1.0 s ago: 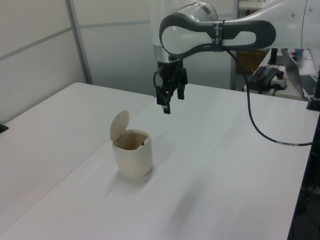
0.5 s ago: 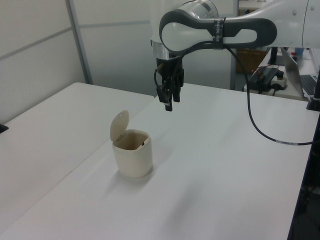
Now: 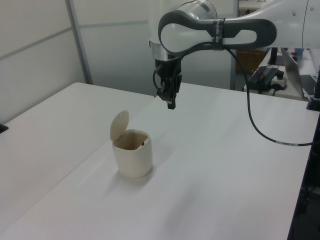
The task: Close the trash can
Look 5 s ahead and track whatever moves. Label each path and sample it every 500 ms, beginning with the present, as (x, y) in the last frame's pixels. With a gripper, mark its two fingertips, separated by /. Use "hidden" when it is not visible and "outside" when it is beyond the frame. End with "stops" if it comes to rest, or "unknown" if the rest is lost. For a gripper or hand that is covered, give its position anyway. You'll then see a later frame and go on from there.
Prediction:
cream trash can lid: (119, 125) (119, 125) (119, 125) (122, 128) (127, 134) (131, 139) stops
gripper: (172, 107)/(172, 108) (137, 93)/(137, 94) (115, 102)/(115, 102) (120, 113)/(120, 114) (131, 126)/(131, 126) (135, 137)/(135, 137) (139, 126)/(139, 126) (168, 109)/(168, 109) (181, 103)/(177, 107) (184, 100)/(175, 111) (185, 97)/(173, 111)

